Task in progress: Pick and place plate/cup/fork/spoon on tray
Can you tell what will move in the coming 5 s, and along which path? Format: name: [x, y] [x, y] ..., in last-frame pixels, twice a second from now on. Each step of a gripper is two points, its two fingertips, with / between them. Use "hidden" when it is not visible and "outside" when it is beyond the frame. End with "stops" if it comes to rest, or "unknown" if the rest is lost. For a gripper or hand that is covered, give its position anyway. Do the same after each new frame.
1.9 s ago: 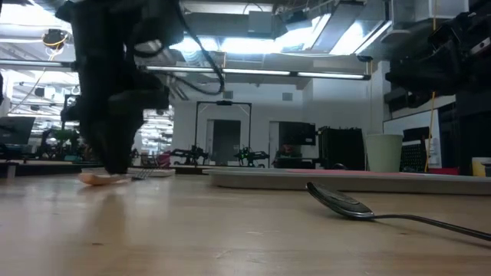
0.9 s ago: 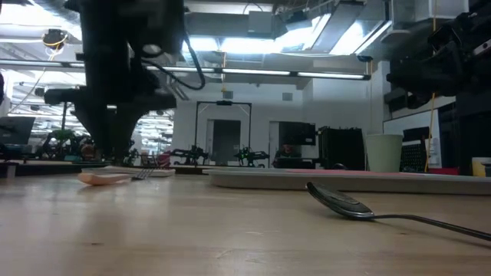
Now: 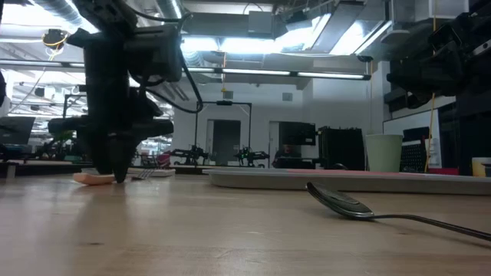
fork with orange handle: [113, 177] [115, 177] [169, 145] [231, 137] [244, 163] [246, 166] [247, 169] hidden hidden hidden hidden
robot's left gripper: [106, 186]/[116, 188] [114, 183]/[118, 184] [184, 132]/[189, 131] [236, 144]/[240, 143] [244, 162]/[248, 160] [252, 168]/[256, 166] [243, 169]/[251, 166] [261, 158]/[269, 155] [264, 149]/[271, 147] [267, 168]/[274, 165] [255, 174]/[262, 172]

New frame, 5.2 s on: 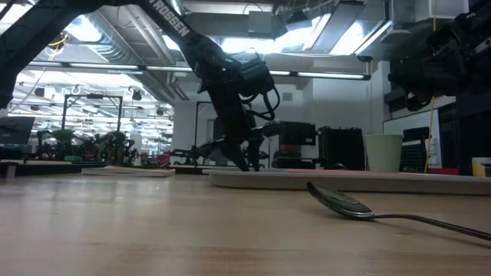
robot's left gripper: [250, 175]/[257, 174] [249, 174]/[256, 172] [293, 120]/[300, 116] [322, 104]/[327, 100] [397, 146]/[409, 142] outside outside outside outside outside [407, 225]/[411, 237]

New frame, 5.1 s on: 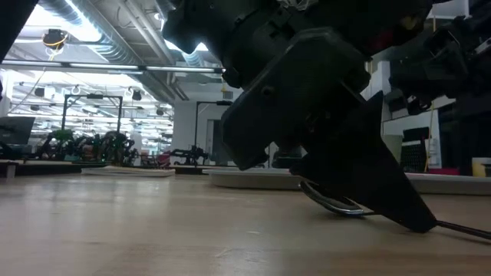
metal spoon: [402, 215] [399, 215] [387, 214] [359, 209] [337, 201] [335, 200] [334, 200] [306, 199] [262, 196] stops
robot's left gripper: [404, 227]/[408, 239] [368, 244]/[368, 256] [321, 224]/[315, 235] [300, 197]/[293, 206] [323, 157]/[318, 167] [345, 94]/[359, 91] [359, 181]/[378, 178] [306, 197]/[321, 197] [253, 185]/[265, 187] [262, 180]/[274, 182] [264, 186]/[277, 188]
robot's right gripper: [399, 76]/[392, 82] [399, 76]/[392, 82] [399, 76]/[392, 82] [399, 80]/[392, 86] [398, 86]/[392, 91] stops

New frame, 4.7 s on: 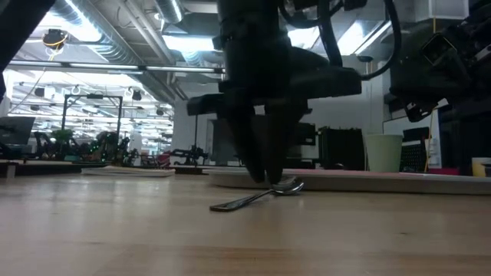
metal spoon: [258, 195] [258, 195] [258, 194] [247, 188] [251, 166] [269, 136] [274, 170] hidden hidden hidden hidden
robot's left gripper: [262, 180]/[275, 182] [261, 199]/[274, 201] [263, 207]/[265, 207] [245, 195]/[245, 195] [275, 128]/[275, 128] [276, 133]/[276, 133] [275, 162]/[275, 162] [267, 165]/[268, 165] [265, 166]/[268, 166] [264, 167]/[268, 166] [265, 86]/[268, 86]

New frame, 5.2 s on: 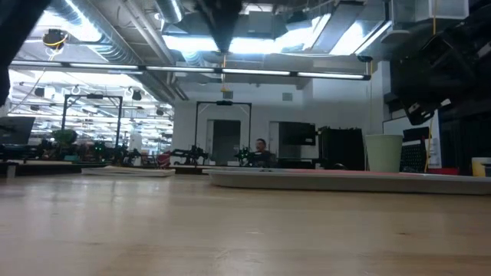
robot's left gripper: [227, 56]/[229, 56] [186, 62]/[188, 61] [167, 92]/[167, 89] [142, 107]/[142, 105] [134, 104]/[133, 102] [138, 98]/[137, 96] stops
robot's right gripper: [402, 86]/[395, 92] [418, 60]/[410, 68] [418, 72]/[413, 79] [415, 67]/[411, 74] [414, 65]/[410, 72] [414, 65]/[410, 72] [407, 56]/[400, 64] [412, 33]/[403, 40] [411, 48]/[402, 54] [408, 58]/[401, 64] [408, 59]/[400, 66]

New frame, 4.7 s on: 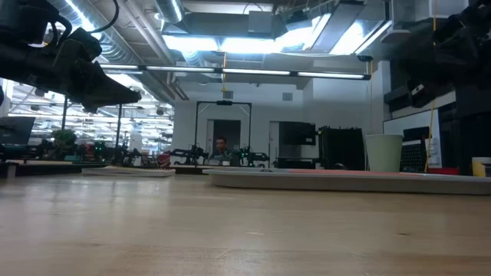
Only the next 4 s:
robot's right gripper: [408, 59]/[401, 66] [408, 58]/[400, 66] [408, 58]/[400, 65] [408, 52]/[401, 59] [406, 70]/[401, 72] [404, 74]/[401, 76] [404, 65]/[401, 68] [407, 58]/[404, 61] [407, 59]/[404, 61]

